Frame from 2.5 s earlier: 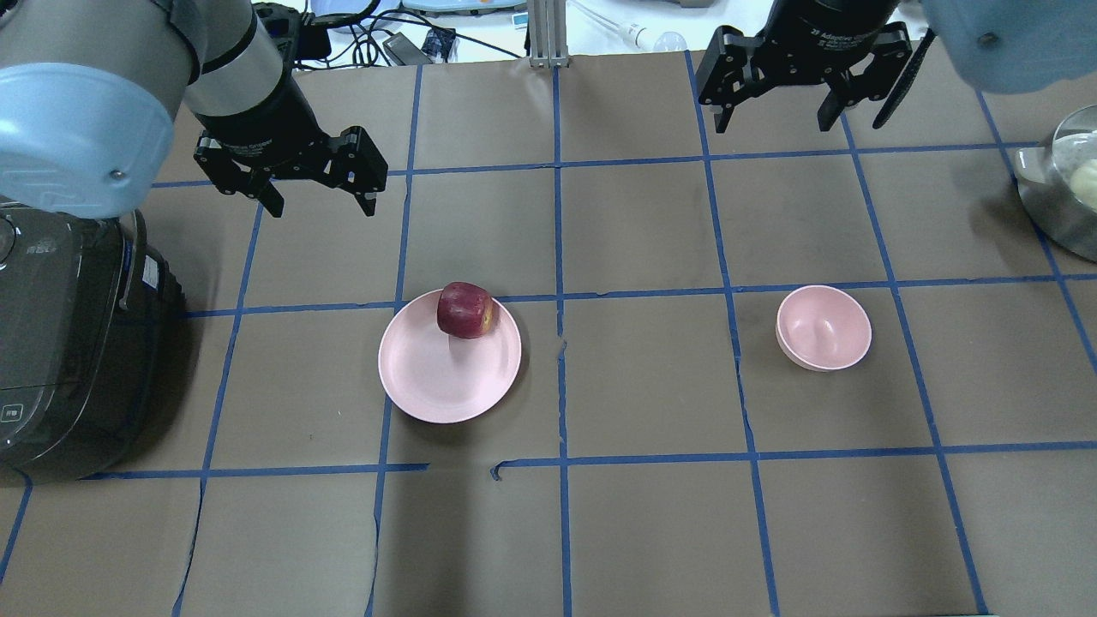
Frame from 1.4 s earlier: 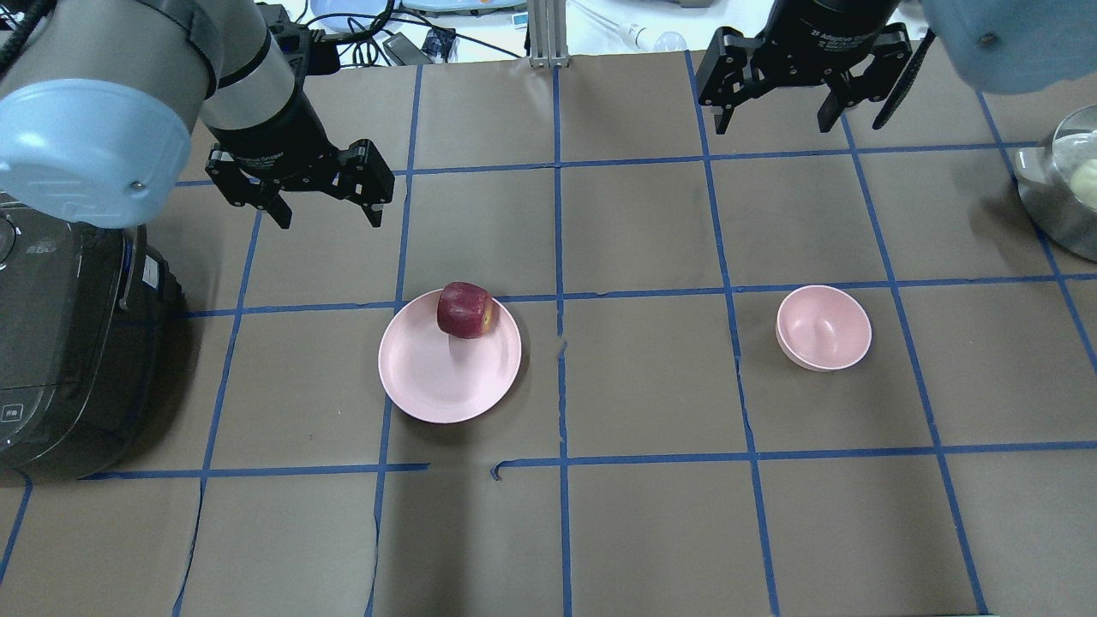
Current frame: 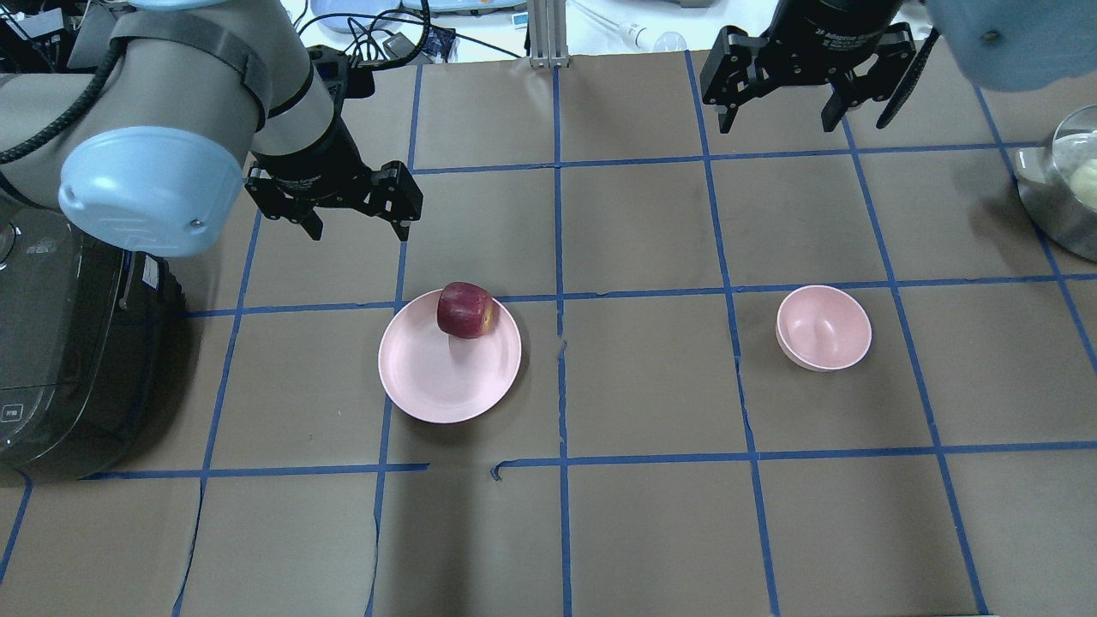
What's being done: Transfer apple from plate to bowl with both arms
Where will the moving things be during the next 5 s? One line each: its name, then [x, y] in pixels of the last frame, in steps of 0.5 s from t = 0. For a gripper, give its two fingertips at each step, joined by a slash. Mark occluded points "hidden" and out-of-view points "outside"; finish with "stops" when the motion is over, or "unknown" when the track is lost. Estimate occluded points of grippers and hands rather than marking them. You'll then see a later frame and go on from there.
red apple: [466, 310] [466, 310] [466, 310] [466, 310] [466, 310] [468, 314] [465, 325] [459, 287] [478, 280] [508, 274] [549, 294]
small pink bowl: [823, 327] [823, 327] [823, 327] [823, 327] [812, 332] [810, 323] [774, 295] [660, 321] [648, 336] stops
robot's left gripper: [325, 234]/[404, 235] [361, 272]/[435, 276] [396, 302]/[463, 308] [422, 312]/[483, 319] [434, 305]/[493, 314] [445, 302]/[497, 311] [446, 311]/[489, 319] [441, 275]/[487, 281] [456, 272]/[504, 266] [483, 274]/[531, 257] [551, 309]/[598, 290]
robot's right gripper: [728, 124]/[822, 124] [798, 129]/[889, 126] [866, 216]/[943, 213] [833, 309]/[892, 306] [836, 333]/[861, 331] [849, 321]/[852, 321] [802, 296]/[805, 296] [701, 322]/[704, 323] [674, 327]/[703, 329] [705, 256]/[773, 259] [754, 210]/[836, 213]

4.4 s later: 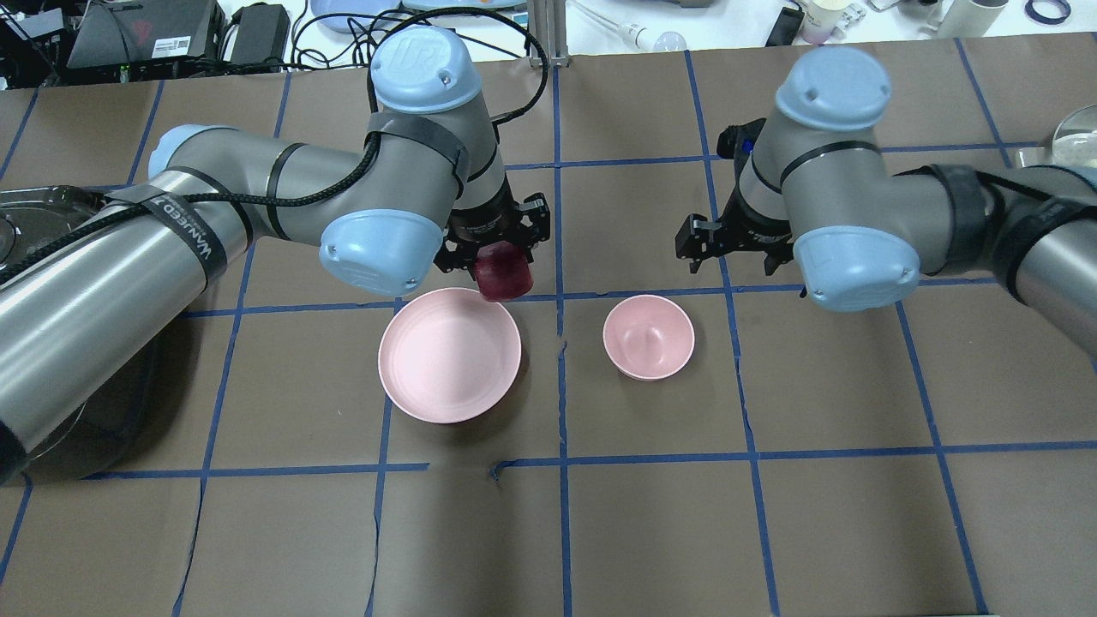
red apple: [502, 271] [541, 291] [625, 318] [642, 332] [649, 335] stops
robot's left gripper: [476, 272]/[524, 256] [540, 306]/[586, 286] [595, 316]/[642, 299] [614, 327]/[662, 315] [623, 331]/[670, 321] [623, 333]/[669, 323] [617, 324]/[680, 312] [588, 287]/[653, 274] [477, 235]/[548, 225] [318, 195]/[397, 191] [231, 192]/[317, 190]
robot's right gripper: [695, 267]/[761, 270] [749, 216]/[828, 220] [781, 169]/[879, 173] [782, 161]/[883, 164] [756, 152]/[853, 153] [748, 154]/[845, 153] [746, 147]/[843, 151] [747, 134]/[843, 142] stops

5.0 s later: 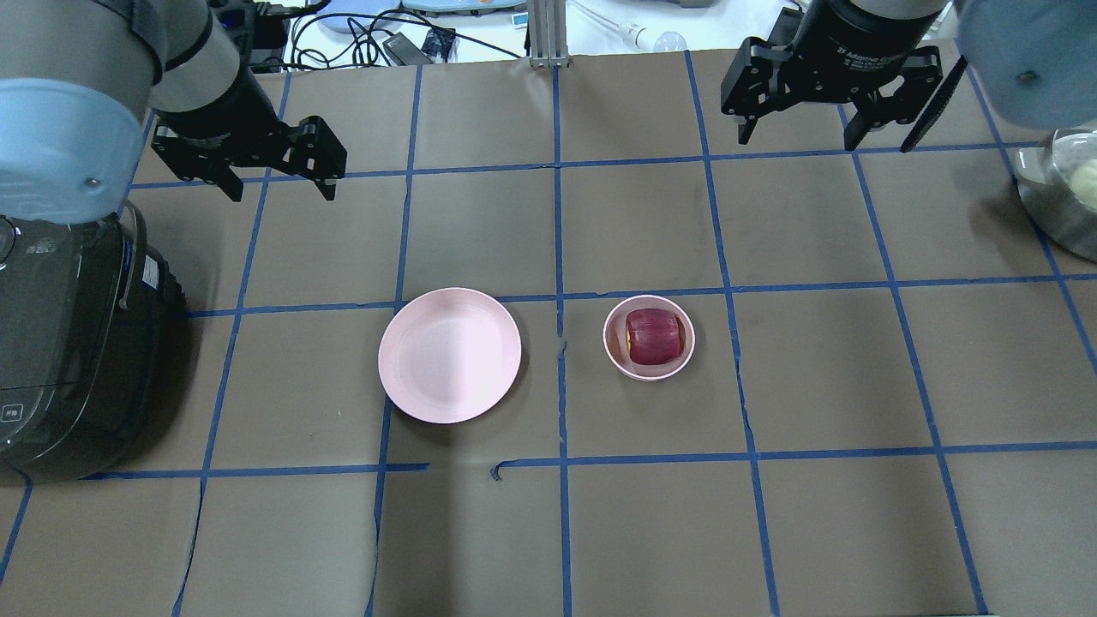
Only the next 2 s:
robot's left gripper: [234, 192]/[319, 190] [204, 198]/[292, 198] [217, 206]/[305, 204] [205, 208]/[298, 205] [195, 205]/[290, 202]

